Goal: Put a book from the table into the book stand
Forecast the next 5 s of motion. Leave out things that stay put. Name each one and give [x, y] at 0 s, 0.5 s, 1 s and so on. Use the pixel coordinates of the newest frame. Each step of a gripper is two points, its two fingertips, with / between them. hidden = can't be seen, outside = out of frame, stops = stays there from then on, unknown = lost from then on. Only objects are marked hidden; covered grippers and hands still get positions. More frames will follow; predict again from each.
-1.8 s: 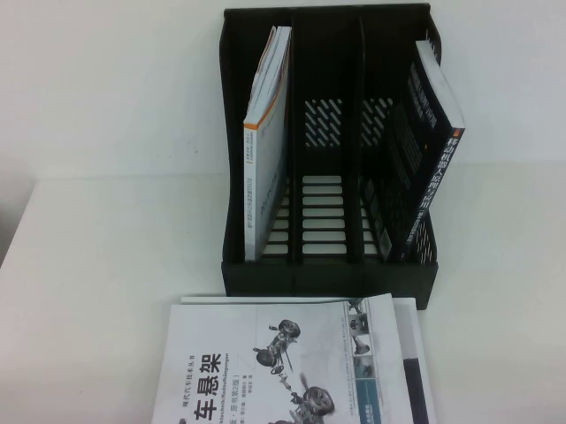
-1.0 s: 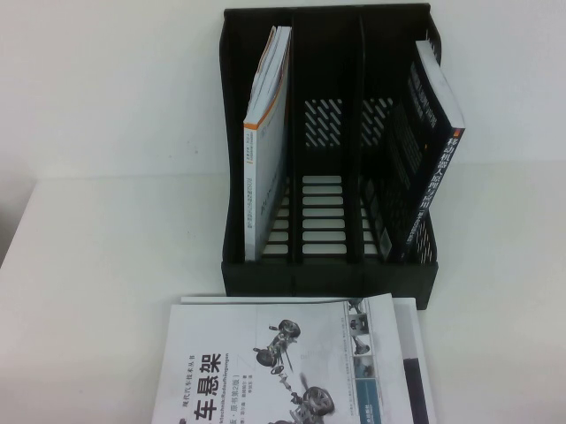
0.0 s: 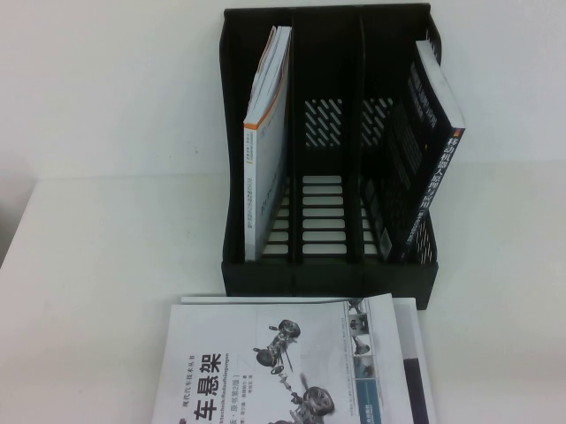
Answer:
white book with car chassis cover: [279, 383] [279, 383] [279, 383] [279, 383] [279, 383] [279, 383] [272, 382] [254, 380] [236, 378] [225, 376] [225, 376]
robot's left gripper: outside outside outside [146, 363]/[146, 363] [164, 347]/[164, 347] [149, 341]/[149, 341] [144, 342]/[144, 342] [133, 352]/[158, 333] [65, 332]/[82, 299] [77, 368]/[95, 337] [110, 391]/[121, 357]
robot's right gripper: outside outside outside [530, 348]/[530, 348] [410, 383]/[410, 383] [413, 392]/[413, 392] [411, 404]/[411, 404] [384, 399]/[384, 399] [350, 386]/[350, 386] [356, 386]/[356, 386] [359, 388]/[359, 388]

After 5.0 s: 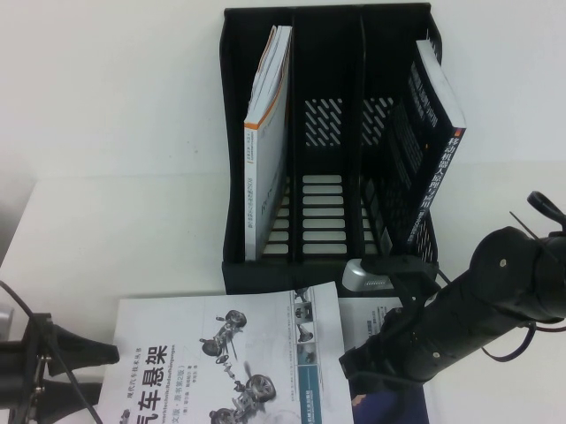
white book with car chassis cover: [225, 376] [225, 376] [224, 376] [213, 374] [166, 328] [208, 189] [247, 120] [267, 94] [255, 75] [254, 96] [268, 129]
white book with orange trim: [266, 143] [266, 143] [266, 143] [266, 143] [266, 143] [266, 143] [259, 143] [247, 144] [240, 144] stops
robot's left gripper: [110, 391]/[121, 357] [116, 389]/[124, 357] [139, 389]/[147, 360] [138, 374]/[141, 366] [94, 299]/[100, 293] [130, 133]/[138, 127] [203, 50]/[212, 43] [213, 46]/[222, 40] outside [203, 51]/[212, 44] [231, 99]/[240, 94]
robot's right gripper: [359, 388]/[359, 388] [359, 388]/[359, 388] [345, 391]/[345, 391] [342, 389]/[342, 389] [405, 380]/[405, 379] [453, 346]/[453, 346] outside outside outside outside outside

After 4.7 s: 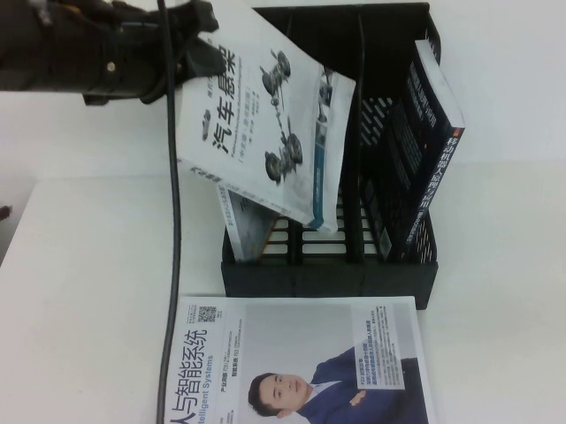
white book with car chassis cover: [260, 119] [273, 136] [287, 153] [303, 153] stops
robot's left gripper: [212, 70]/[221, 64] [244, 112]/[254, 108] [240, 99]/[268, 87] outside outside [101, 191]/[102, 191] [114, 251]/[115, 251] [138, 293]/[138, 293] outside outside outside

